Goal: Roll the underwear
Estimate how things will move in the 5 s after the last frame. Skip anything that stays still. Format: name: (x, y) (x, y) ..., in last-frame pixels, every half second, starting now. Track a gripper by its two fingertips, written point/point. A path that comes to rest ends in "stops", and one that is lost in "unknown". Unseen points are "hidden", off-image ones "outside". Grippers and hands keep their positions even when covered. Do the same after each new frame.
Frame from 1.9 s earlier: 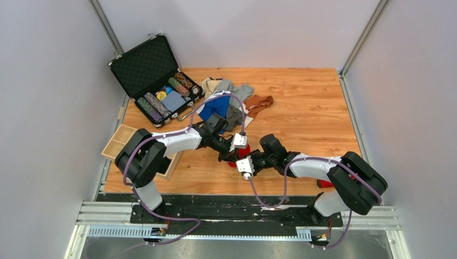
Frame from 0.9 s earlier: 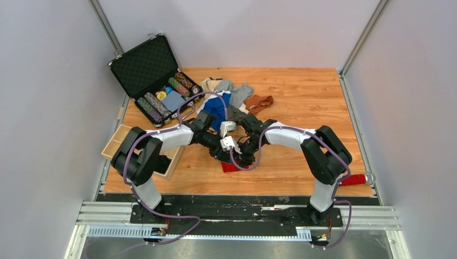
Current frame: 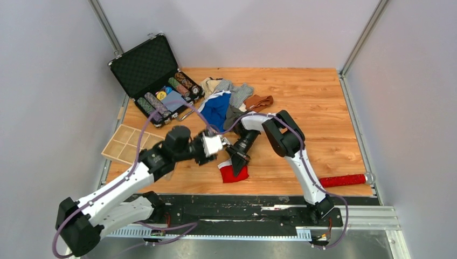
red underwear: (233, 172) (234, 171) (235, 170) (236, 170) (238, 168) (243, 168) (247, 171) (247, 173) (245, 168) (245, 165) (252, 164)
robot's left gripper: (213, 140)/(217, 153) (229, 168)/(226, 181) (231, 171)/(228, 180) (229, 173)/(227, 178) (228, 177)/(228, 177) (229, 176)/(229, 176) (237, 176)/(237, 176) (242, 179)/(242, 179) (242, 178)/(242, 178) (228, 130)/(230, 137) (230, 141)/(231, 151)
robot's right gripper: (236, 177)/(237, 177) (234, 174)/(235, 175) (234, 174)/(235, 175) (234, 174)/(235, 175) (229, 168)/(236, 172) (259, 130)/(267, 128) (273, 161)/(280, 142) (258, 189)/(254, 173) (249, 181)/(246, 173) (249, 170)/(248, 167) (248, 164)/(248, 163)

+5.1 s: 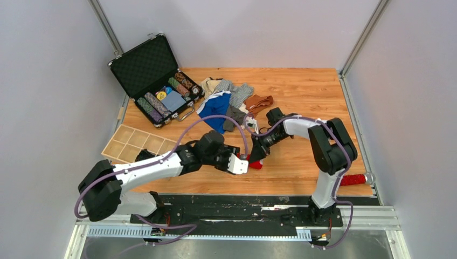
red underwear: (253, 163) (256, 162) (260, 157) (265, 151) (262, 159) (263, 163) (264, 162) (263, 161) (262, 160) (259, 160) (255, 160)
robot's left gripper: (237, 152)/(235, 163) (248, 155)/(245, 166) (252, 153)/(249, 164) (253, 155)/(253, 155) (255, 156)/(254, 158) (256, 160)/(255, 163) (257, 162)/(257, 164) (258, 163)/(257, 165) (258, 163)/(257, 165) (256, 164)/(255, 166) (239, 147)/(240, 153)
robot's right gripper: (250, 162)/(250, 160) (252, 160)/(253, 160) (254, 158)/(255, 159) (255, 154)/(261, 159) (278, 119)/(288, 114) (289, 152)/(301, 136) (281, 181)/(284, 162) (267, 187)/(265, 168) (264, 175)/(263, 158) (262, 166)/(262, 157) (259, 166)/(259, 158)

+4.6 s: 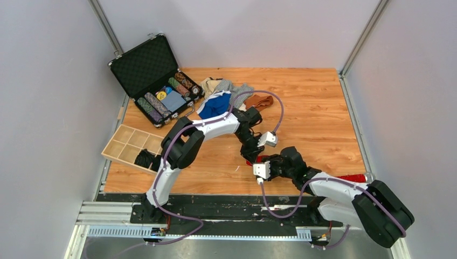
red underwear: (258, 160) (254, 159) (252, 158) (259, 155) (260, 154) (261, 152) (261, 149) (261, 145) (251, 127) (188, 133) (157, 140)
robot's left gripper: (255, 164)/(255, 166) (233, 140)/(235, 147) (239, 150)/(238, 161) (252, 151)/(249, 163) (257, 145)/(252, 158) (260, 147)/(253, 158) (258, 138)/(252, 149) (254, 140)/(254, 140) (245, 130)/(245, 130) (189, 130)/(189, 130) (151, 139)/(151, 139)
robot's right gripper: (262, 165)/(262, 158) (259, 168)/(259, 160) (255, 163)/(256, 159) (257, 153)/(258, 156) (258, 152)/(259, 155) (258, 148)/(259, 152) (258, 146)/(259, 150) (258, 142)/(259, 148) (265, 131)/(267, 142) (278, 140)/(286, 141) (283, 142)/(293, 142)

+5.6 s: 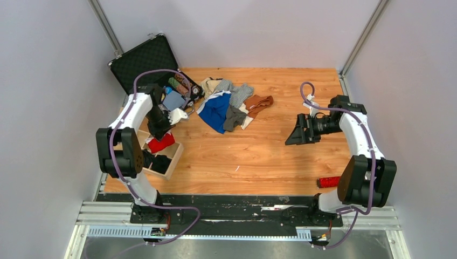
red underwear: (161, 142) (165, 144) (166, 146) (168, 150) (172, 154) (171, 156) (173, 154) (175, 151) stops
wooden compartment tray: (143, 150) (143, 150) (143, 150) (144, 150) (149, 153) stops
robot's left gripper: (161, 140)/(161, 140) (165, 142)/(165, 142) (162, 144)/(162, 144) (167, 145)/(167, 145) (174, 155)/(174, 155) (177, 156)/(177, 156) (178, 144)/(179, 149) (168, 134)/(174, 145) (164, 145)/(171, 152) (169, 155)/(169, 155) (173, 156)/(173, 156)
robot's right gripper: (286, 143)/(296, 143) (287, 143)/(298, 143) (287, 143)/(297, 144) (287, 142)/(297, 143) (288, 144)/(298, 145) (294, 144)/(306, 141) stops

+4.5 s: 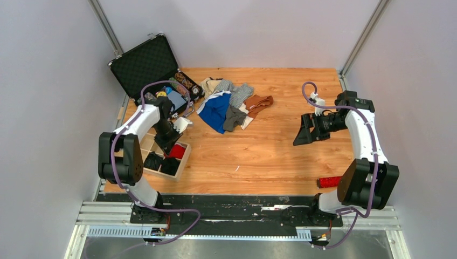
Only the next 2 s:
wooden compartment tray: (152, 155) (152, 155) (150, 153) (147, 149) (146, 147)
robot's left gripper: (169, 155)/(169, 155) (173, 155)/(173, 155) (172, 157)/(174, 159) (162, 139)/(171, 153) (153, 99)/(172, 112)
robot's right gripper: (294, 144)/(307, 141) (294, 143)/(306, 141) (294, 144)/(307, 141) (295, 139)/(308, 136) (306, 96)/(326, 94)

